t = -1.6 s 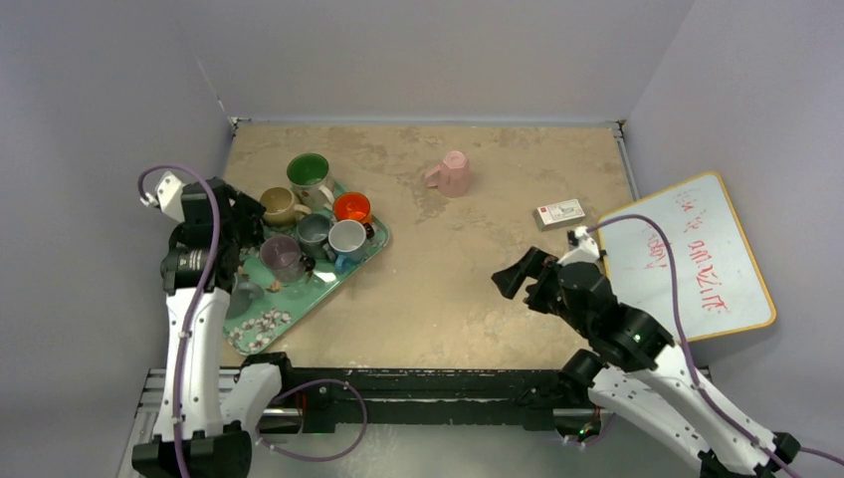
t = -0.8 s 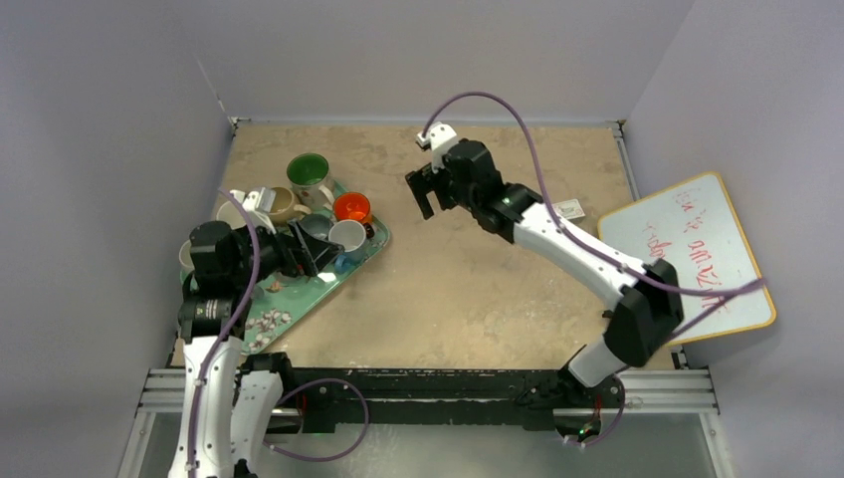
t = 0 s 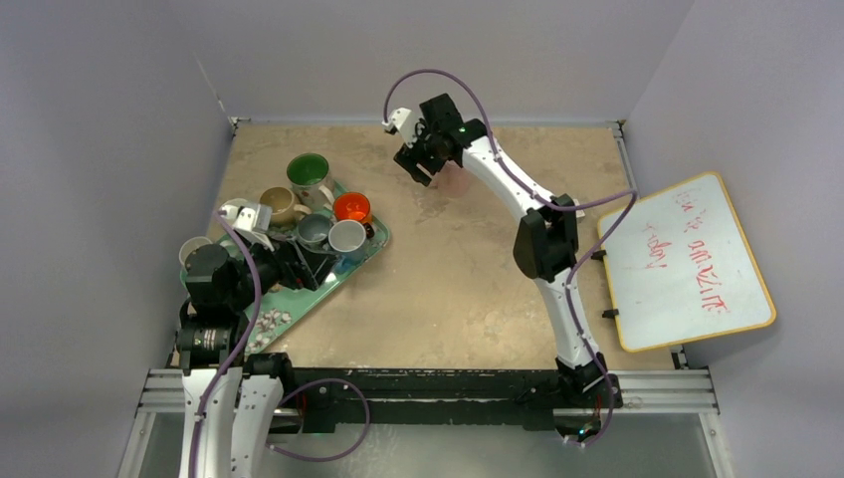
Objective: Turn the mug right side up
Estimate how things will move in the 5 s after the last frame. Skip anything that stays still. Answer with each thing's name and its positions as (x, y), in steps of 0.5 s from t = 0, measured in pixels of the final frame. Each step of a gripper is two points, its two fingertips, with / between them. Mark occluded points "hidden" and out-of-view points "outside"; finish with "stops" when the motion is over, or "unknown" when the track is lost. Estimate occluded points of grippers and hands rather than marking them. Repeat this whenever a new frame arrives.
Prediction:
pink mug: (451, 174) hidden hidden hidden (472, 198) (480, 205) (483, 209) (482, 216) (461, 235) (440, 256) (429, 265)
robot's left gripper: (311, 246)/(339, 253) (311, 247)/(339, 254) (311, 248)/(338, 254) (310, 248)/(337, 254) (309, 249)/(337, 255) (308, 249)/(336, 255) (308, 249)/(336, 255) (308, 249)/(336, 255) (310, 249)/(336, 254) (332, 241)/(350, 245) (354, 231)/(361, 231)
robot's right gripper: (415, 179)/(428, 156) (424, 185)/(436, 160) (435, 183)/(443, 162) (442, 187)/(446, 173) (450, 203)/(453, 193) (455, 208)/(459, 197) (463, 205)/(465, 198) (460, 210)/(461, 207) (444, 218)/(445, 215) (424, 237)/(424, 234) (417, 239)/(417, 237)

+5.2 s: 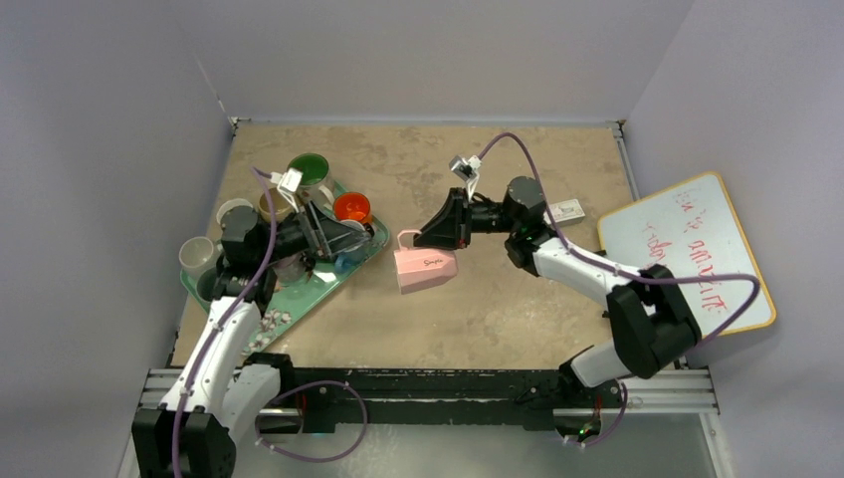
pink mug: (425, 267) (420, 269) (415, 270) (410, 273) (410, 273) (409, 275) (409, 277) (409, 283) (397, 282) (383, 279) (362, 278)
robot's left gripper: (362, 234)/(368, 234) (385, 238)/(392, 236) (404, 238)/(411, 237) (408, 238)/(413, 236) (403, 232)/(404, 231) (402, 236)/(404, 234) (401, 236)/(403, 235) (403, 245)/(406, 244) (393, 265)/(396, 264) (388, 259)/(392, 258) (374, 255)/(379, 257)
robot's right gripper: (414, 240)/(414, 238) (407, 241)/(406, 240) (405, 243)/(404, 241) (402, 244)/(402, 243) (401, 244)/(400, 243) (400, 246)/(399, 245) (400, 247)/(399, 246) (402, 254)/(401, 255) (415, 239)/(415, 241) (422, 232)/(419, 233) (431, 236)/(438, 226)

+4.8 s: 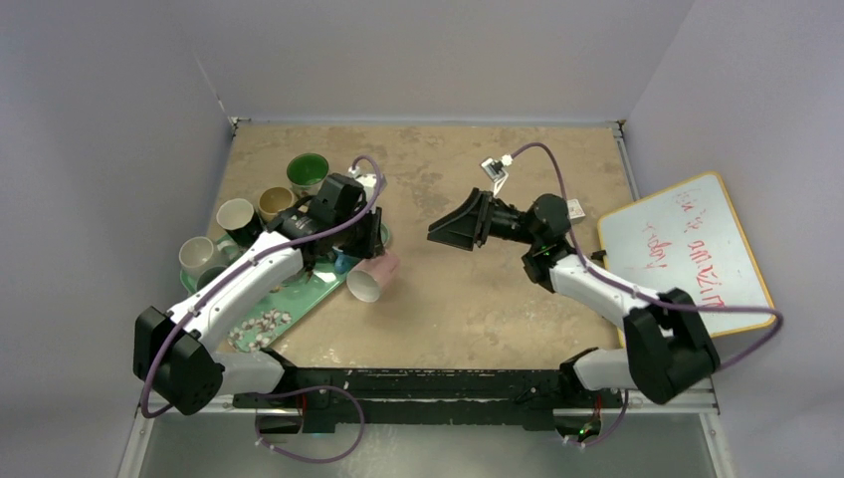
pink mug: (373, 276) (351, 280) (334, 283) (348, 285) (364, 287) (376, 291) (388, 294) (387, 299) (386, 305) (388, 302) (389, 299)
robot's left gripper: (378, 250)/(383, 251) (365, 250)/(370, 251) (343, 260)/(347, 263) (332, 269)/(336, 272) (360, 270)/(363, 274) (384, 270)/(387, 274) (391, 271)/(393, 276) stops
robot's right gripper: (429, 234)/(429, 226) (435, 245)/(446, 234) (438, 248)/(451, 236) (440, 249)/(454, 237) (434, 241)/(443, 228) (403, 273)/(403, 256) (395, 283)/(394, 267) (391, 280)/(391, 278) (391, 283)/(391, 281) (395, 278)/(395, 277) (397, 276)/(397, 274)

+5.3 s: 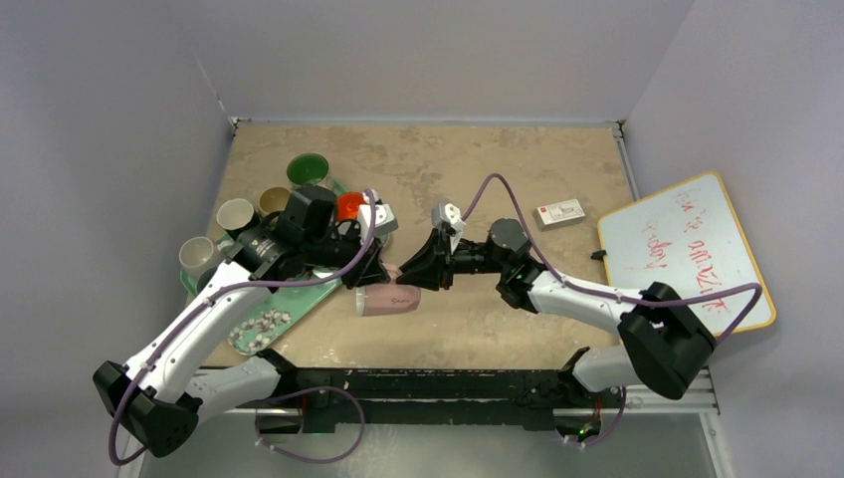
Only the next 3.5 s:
pink mug: (388, 297) (349, 300) (302, 296) (286, 300) (275, 304) stops
robot's left gripper: (388, 273)/(389, 277) (362, 282)/(364, 286) (322, 279)/(324, 283) (299, 290)/(301, 294) (294, 291)/(296, 295) (290, 288)/(295, 296) (299, 258)/(318, 290) (327, 205)/(359, 240)
robot's right gripper: (397, 277)/(397, 270) (409, 285)/(413, 246) (421, 284)/(431, 246) (439, 290)/(449, 246) (462, 293)/(473, 242) (468, 296)/(479, 244) (464, 294)/(475, 244) (458, 276)/(483, 248)

